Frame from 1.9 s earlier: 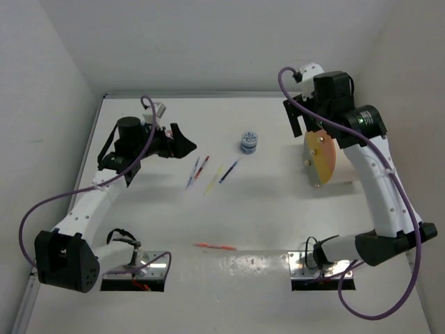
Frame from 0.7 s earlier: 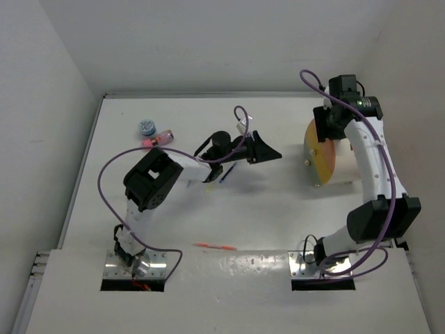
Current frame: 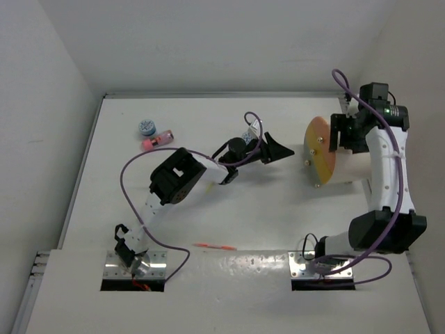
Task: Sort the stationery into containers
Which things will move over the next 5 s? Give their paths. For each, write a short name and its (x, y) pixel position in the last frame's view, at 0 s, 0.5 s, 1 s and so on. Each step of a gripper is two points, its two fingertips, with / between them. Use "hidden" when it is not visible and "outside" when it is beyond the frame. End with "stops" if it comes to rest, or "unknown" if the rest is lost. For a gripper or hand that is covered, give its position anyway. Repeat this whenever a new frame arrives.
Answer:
robot's left gripper: (287, 154)/(293, 152) (290, 153)/(296, 151) (290, 153)/(296, 151) (292, 151)/(298, 149) (299, 158)/(303, 157) (304, 160)/(308, 159) stops

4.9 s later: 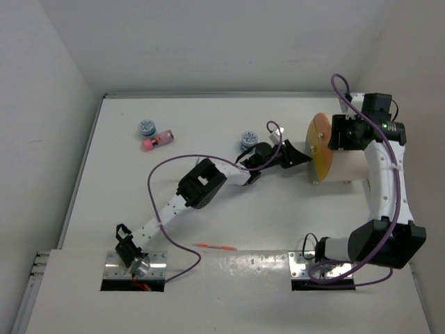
grey-green drawer: (321, 161) (315, 161) (307, 161) (299, 161) (295, 161) (295, 160) stops
robot's left gripper: (307, 159)/(310, 158) (301, 163)/(303, 162) (291, 165)/(293, 164) (281, 166)/(283, 165) (277, 167)/(279, 166) (268, 169)/(277, 166) (240, 123)/(253, 127) (141, 135)/(156, 142) (139, 137)/(150, 146) (150, 135)/(160, 144) (159, 137)/(166, 143)

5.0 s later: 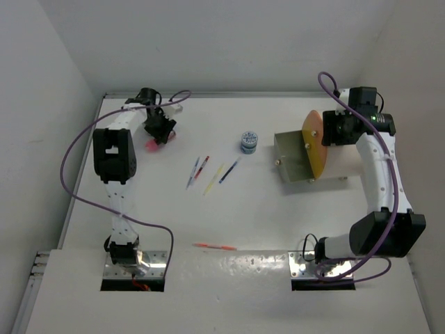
pink capped tube: (161, 141) (164, 143) (194, 123) (251, 118) (284, 136) (293, 147) (291, 156) (289, 161) stops
robot's left gripper: (159, 137)/(166, 143) (160, 138)/(167, 144) (182, 121)/(190, 125) (251, 117)/(260, 115) (283, 134)/(293, 129) (290, 150)/(299, 145) (289, 146)/(305, 139) (279, 136)/(281, 135) (275, 147)/(280, 145) (270, 154)/(279, 150) (281, 157)/(284, 154)

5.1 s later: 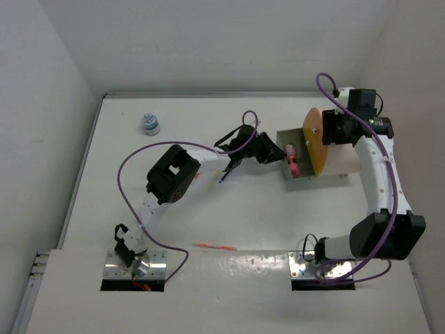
pink capped tube: (292, 159) (295, 157) (299, 156) (303, 155) (305, 154) (305, 154) (305, 154) (306, 154) (308, 152) (311, 152) (313, 151)
grey-green drawer: (298, 153) (302, 151) (306, 150) (309, 149) (310, 149) (310, 149) (310, 149) (311, 149) (314, 148) (316, 147) (318, 147)
robot's left gripper: (283, 156)/(286, 154) (287, 154)/(291, 149) (290, 148)/(294, 144) (292, 147)/(296, 144) (295, 146)/(297, 144) (293, 152)/(295, 149) (291, 151)/(292, 148) (291, 152)/(293, 149) (294, 151)/(296, 149) (300, 151)/(304, 148) (304, 155)/(307, 153)

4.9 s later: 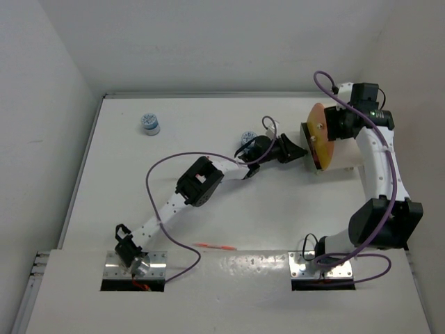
round drawer organizer: (337, 137) (338, 136) (338, 136) (338, 136) (338, 135) (336, 134) (332, 132) (331, 132) stops
yellow drawer: (320, 140) (320, 139) (321, 139) (321, 139) (322, 139) (319, 138) (314, 137) (313, 137) stops
robot's left gripper: (304, 154)/(306, 152) (303, 153)/(308, 151) (305, 150)/(308, 149) (306, 151)/(311, 149) (307, 150)/(312, 149) (306, 160)/(312, 159) (300, 160)/(301, 160) (298, 147)/(302, 145) (297, 143)/(301, 141) (299, 145)/(301, 143) (293, 151)/(298, 149)
robot's right gripper: (329, 138)/(344, 135) (329, 138)/(344, 135) (329, 138)/(344, 135) (330, 138)/(345, 135) (333, 138)/(347, 135) (330, 137)/(344, 133) (326, 135)/(339, 132) (324, 135)/(337, 131) stops

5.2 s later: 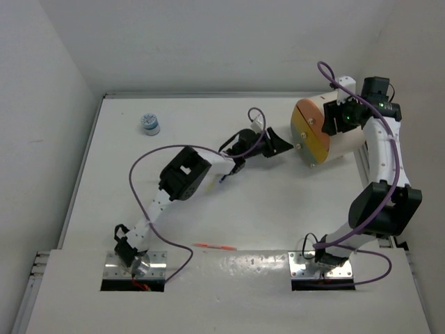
robot's left gripper: (287, 147)/(292, 145) (286, 130)/(292, 126) (289, 137)/(295, 133) (290, 135)/(297, 132) (290, 133)/(297, 130) (291, 132)/(297, 128) (294, 137)/(299, 133) (303, 141)/(308, 137) (305, 140)/(310, 137) (305, 140)/(308, 139) (294, 142)/(296, 141)

